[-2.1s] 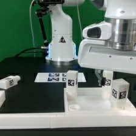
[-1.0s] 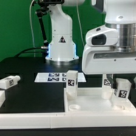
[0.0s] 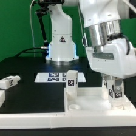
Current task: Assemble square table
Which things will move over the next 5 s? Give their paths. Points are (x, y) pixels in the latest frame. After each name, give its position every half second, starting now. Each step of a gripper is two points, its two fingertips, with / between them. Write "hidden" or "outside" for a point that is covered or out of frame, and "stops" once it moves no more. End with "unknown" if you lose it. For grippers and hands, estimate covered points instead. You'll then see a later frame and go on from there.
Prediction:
white table leg: (116, 93) (117, 93) (118, 93) (119, 93) (119, 94) (119, 94) (119, 94) (119, 94) (119, 94) (117, 94) (116, 94)
gripper: (112, 89)/(117, 91) (111, 88)/(130, 91) (107, 89)/(133, 89) (114, 88)/(130, 88) (113, 88)/(124, 90) (112, 88)/(118, 91) (109, 89)/(132, 91) (108, 91)/(134, 89) (112, 91)/(127, 91) (111, 90)/(122, 92) (112, 90)/(118, 92)

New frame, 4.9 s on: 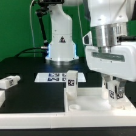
gripper: (111, 90)/(118, 92) (114, 89)/(116, 93) (112, 87)/(130, 92) (107, 90)/(132, 91) (109, 92)/(126, 91) (113, 91)/(123, 92) (116, 90)/(121, 93) (110, 90)/(129, 93) (106, 93)/(131, 91) (109, 94)/(126, 93) (113, 92)/(123, 94)

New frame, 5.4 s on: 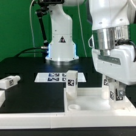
gripper: (115, 92)/(120, 95) (116, 92)/(120, 95) (112, 91)/(123, 98) (112, 91)/(124, 98) (112, 91)/(132, 95) (112, 92)/outside (113, 94)/outside (108, 94)/(133, 92) (114, 93)/(126, 94) (113, 93)/(125, 94) (115, 91)/(122, 95)

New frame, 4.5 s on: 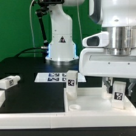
white table leg: (72, 85) (72, 85) (72, 85) (72, 85) (72, 85) (72, 85) (72, 85) (72, 84) (72, 82) (71, 85) (71, 85)
gripper: (113, 93)/(125, 94) (115, 91)/(122, 95) (114, 92)/(119, 95) (109, 92)/(132, 96) (104, 95)/(130, 95) (111, 95)/(122, 96) (111, 94)/(120, 97) (116, 93)/(119, 98) (117, 93)/(117, 98) (117, 91)/(117, 100) (98, 79)/(99, 85)

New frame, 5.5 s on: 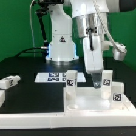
white table leg: (117, 96) (114, 95) (109, 95) stops
white table leg: (9, 82) (9, 82) (9, 82) (9, 82) (9, 82) (9, 82) (9, 82) (9, 82) (9, 82) (10, 81) (13, 75)
white square tabletop: (95, 102) (92, 101) (88, 100) stops
gripper: (98, 80)/(98, 86) (59, 74)/(63, 78) (50, 74)/(60, 77) (36, 76)/(52, 77) (7, 75)/(26, 75) (0, 76)/(17, 75) outside/(12, 75) (1, 79)/(14, 81) (4, 79)/(14, 81) (6, 80)/(12, 81) (11, 71)/(18, 72)

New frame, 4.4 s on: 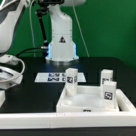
white table leg: (9, 82) (12, 77) (14, 67) (27, 67) (44, 69) (58, 72) (63, 78) (68, 83) (67, 86) (68, 88) (68, 90)
gripper: (6, 80)/(12, 81) (9, 76)/(15, 77) (13, 62)/(20, 63) (20, 60)/(28, 61) (44, 62)/(52, 63) (62, 72)/(71, 72) (65, 75)/(74, 76) (65, 80)/(74, 81) (64, 82)/(74, 84) (65, 85)/(75, 87) (62, 85)/(77, 87)

